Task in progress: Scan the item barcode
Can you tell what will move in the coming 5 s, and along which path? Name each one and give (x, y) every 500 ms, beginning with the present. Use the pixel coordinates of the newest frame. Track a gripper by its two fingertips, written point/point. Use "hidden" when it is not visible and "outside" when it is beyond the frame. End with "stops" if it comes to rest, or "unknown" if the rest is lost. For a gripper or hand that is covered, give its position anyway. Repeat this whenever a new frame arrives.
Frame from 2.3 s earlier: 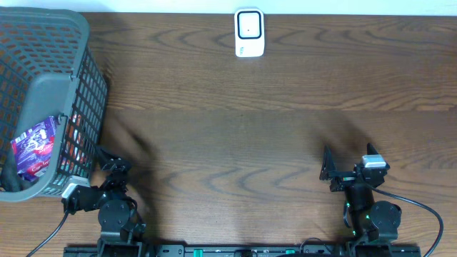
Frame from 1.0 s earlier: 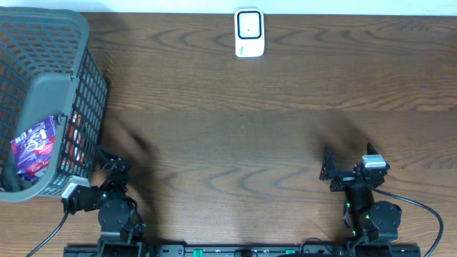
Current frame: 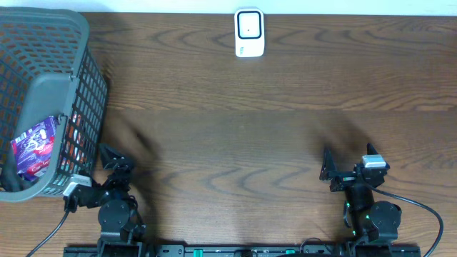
left gripper: (79, 161)/(101, 143) (102, 149)/(131, 138) (125, 136)/(160, 132) (152, 121)/(177, 125) (179, 111)/(182, 116) (156, 89)/(160, 96) (112, 63)/(119, 73) (97, 62)/(105, 72) (81, 58)/(90, 70) (56, 63)/(68, 75) (36, 85)/(48, 95)

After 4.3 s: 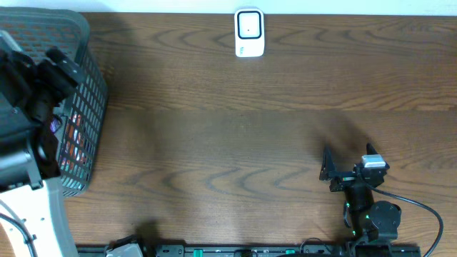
purple and pink packet: (36, 147) (36, 147) (36, 147) (36, 147) (36, 146) (9, 85) (107, 55) (223, 83) (264, 131) (268, 141) (268, 141)
left gripper: (64, 54)/(76, 67) (44, 76)/(56, 87) (36, 102)/(48, 110) (44, 128)/(55, 134) (43, 127)/(54, 133) (14, 89)/(26, 95) (104, 72)/(112, 80) (218, 85)/(217, 95) (267, 111)/(259, 124) (138, 52)/(140, 68) (61, 76)/(69, 89)

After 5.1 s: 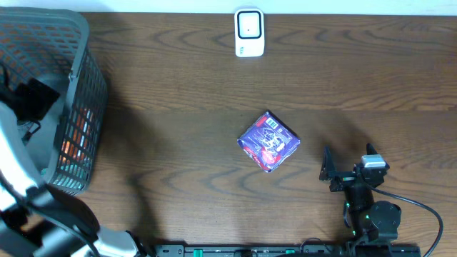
long red-orange snack bar: (79, 134) (77, 135) (67, 128) (35, 89) (183, 98) (220, 113) (233, 127) stops
small orange and white pack: (73, 149) (73, 149) (73, 149) (73, 149) (73, 149) (73, 149) (73, 149) (73, 149) (75, 148) (78, 144) (104, 82)
left gripper: (46, 89)/(56, 101) (57, 118)/(68, 127) (59, 115)/(65, 121) (35, 86)/(41, 93) (190, 88)/(189, 95) (180, 68)/(180, 78) (134, 47)/(137, 63) (25, 91)/(35, 102) (44, 115)/(54, 125) (64, 135)/(73, 143) (96, 75)/(101, 89)

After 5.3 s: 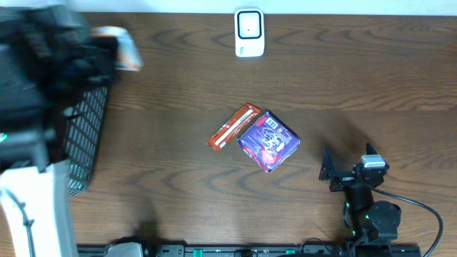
small orange and white pack: (117, 49) (239, 98) (246, 91) stops
teal packet: hidden (60, 171) (60, 171) (60, 171) (60, 171) hidden (57, 137) (132, 95) (223, 101) (235, 117) (233, 119)
left gripper: (113, 43)/(116, 60) (243, 88)/(238, 101) (231, 74)/(228, 90) (139, 107)/(143, 119) (47, 141)/(57, 148) (46, 158)/(56, 164) (49, 132)/(57, 137) (130, 97)/(131, 104) (226, 101)/(224, 108) (243, 106)/(239, 121) (201, 111)/(200, 125)

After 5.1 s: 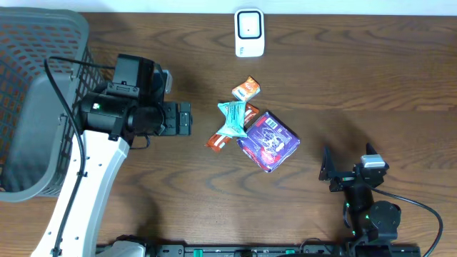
purple and pink packet: (268, 141) (268, 141) (268, 141) (268, 141) (268, 141) (268, 141) (297, 135) (326, 128) (346, 123) (325, 124) (305, 126)
right gripper: (326, 146)/(370, 143) (309, 155)/(339, 142) (316, 149)/(341, 132) (308, 125)/(329, 119) (291, 129)/(291, 125) (283, 148)/(279, 144) (303, 141)/(298, 137) (322, 134)/(317, 129) (335, 126)/(331, 120) (325, 114)/(323, 107) (316, 102)/(314, 94)

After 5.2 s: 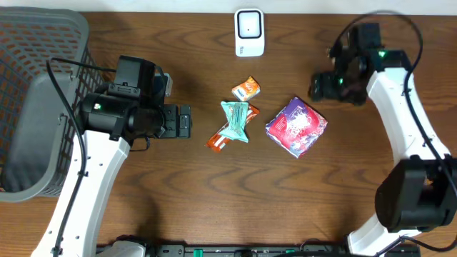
purple and pink packet: (296, 126) (291, 131) (282, 137) (276, 141) (276, 140) (277, 107) (270, 55) (241, 11) (266, 14) (353, 61) (423, 99)
right gripper: (312, 97)/(311, 89) (299, 131)/(291, 124) (304, 131)/(286, 121) (299, 134)/(280, 124) (286, 140)/(278, 135) (287, 111)/(282, 108) (278, 65)/(274, 61) (250, 26)/(246, 23) (273, 26)/(270, 21) (361, 60)/(354, 51) (431, 87)/(421, 74)

